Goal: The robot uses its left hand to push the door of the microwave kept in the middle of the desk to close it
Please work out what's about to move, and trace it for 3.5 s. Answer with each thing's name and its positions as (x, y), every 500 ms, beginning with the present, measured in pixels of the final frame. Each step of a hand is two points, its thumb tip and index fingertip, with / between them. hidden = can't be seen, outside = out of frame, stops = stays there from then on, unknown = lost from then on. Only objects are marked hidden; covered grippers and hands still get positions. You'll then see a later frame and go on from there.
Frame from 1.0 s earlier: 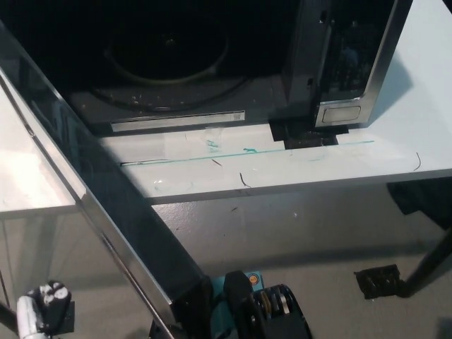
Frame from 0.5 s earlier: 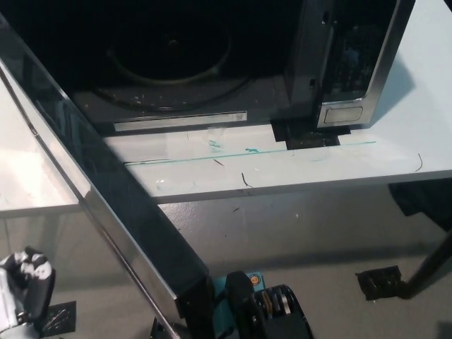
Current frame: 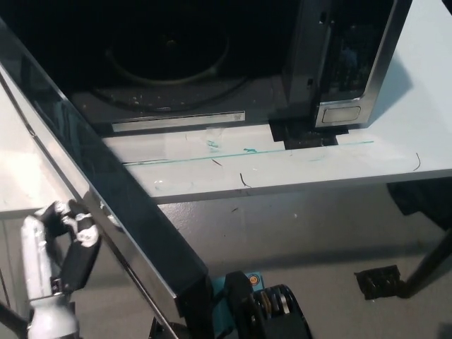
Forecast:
black glass microwave door with steel trim: (92, 182) (131, 164) (168, 103) (167, 65) (166, 56) (160, 54) (155, 54) (155, 54)
left robot hand: (86, 227)/(73, 208) (121, 196)/(107, 180) (149, 127)/(133, 110) (150, 86)/(136, 71) (153, 64)/(138, 51) (134, 85)/(117, 71) (106, 162)/(88, 149) (96, 249)/(82, 240)

